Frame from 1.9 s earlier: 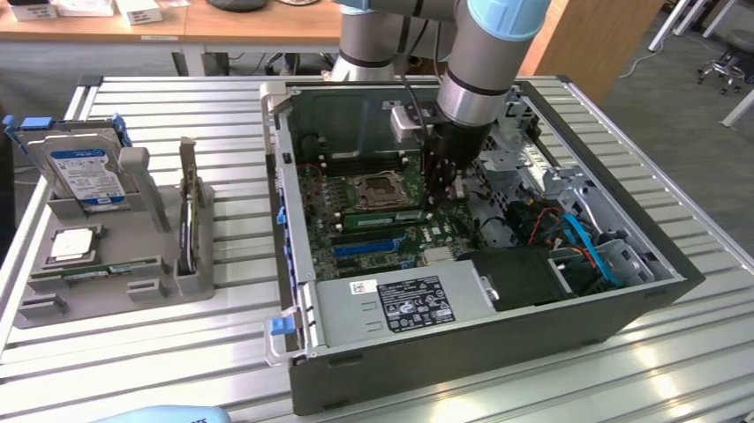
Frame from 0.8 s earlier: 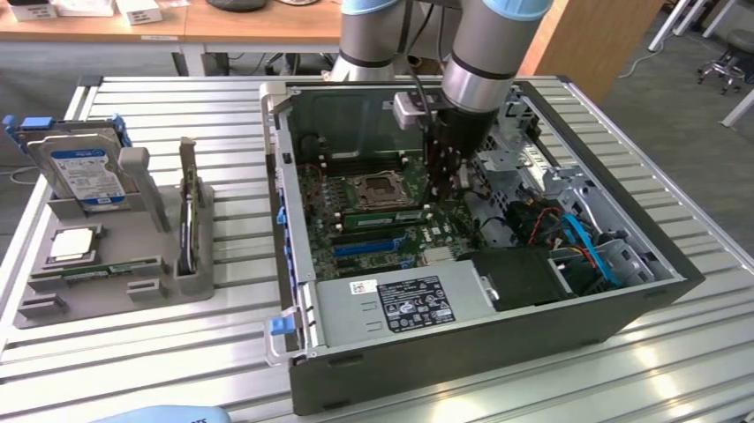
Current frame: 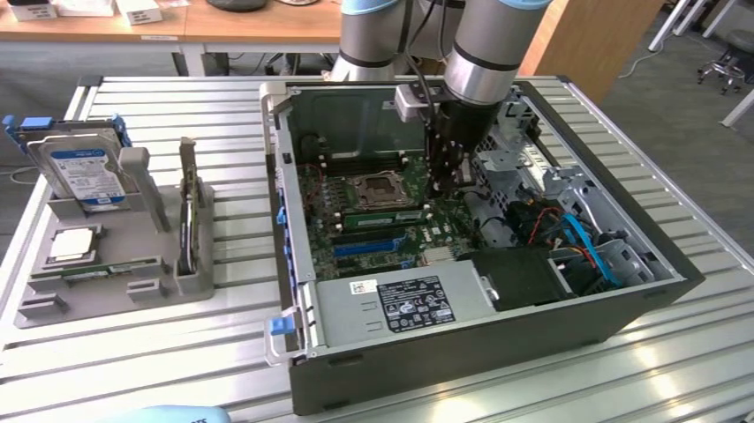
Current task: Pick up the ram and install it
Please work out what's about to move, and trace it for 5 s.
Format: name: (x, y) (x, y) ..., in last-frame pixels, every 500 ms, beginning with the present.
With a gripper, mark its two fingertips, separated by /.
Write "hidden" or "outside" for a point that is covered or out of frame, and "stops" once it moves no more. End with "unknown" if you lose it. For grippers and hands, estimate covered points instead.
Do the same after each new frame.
gripper: (432, 195)/(432, 195) (432, 195)/(433, 195) (430, 195)/(430, 195) (421, 196)/(421, 196) (413, 197)/(413, 197) (404, 198)/(404, 198) (396, 198)/(396, 198) (390, 199)/(390, 199) (385, 200)/(385, 200) (380, 200)/(380, 200) (378, 200)/(378, 200)

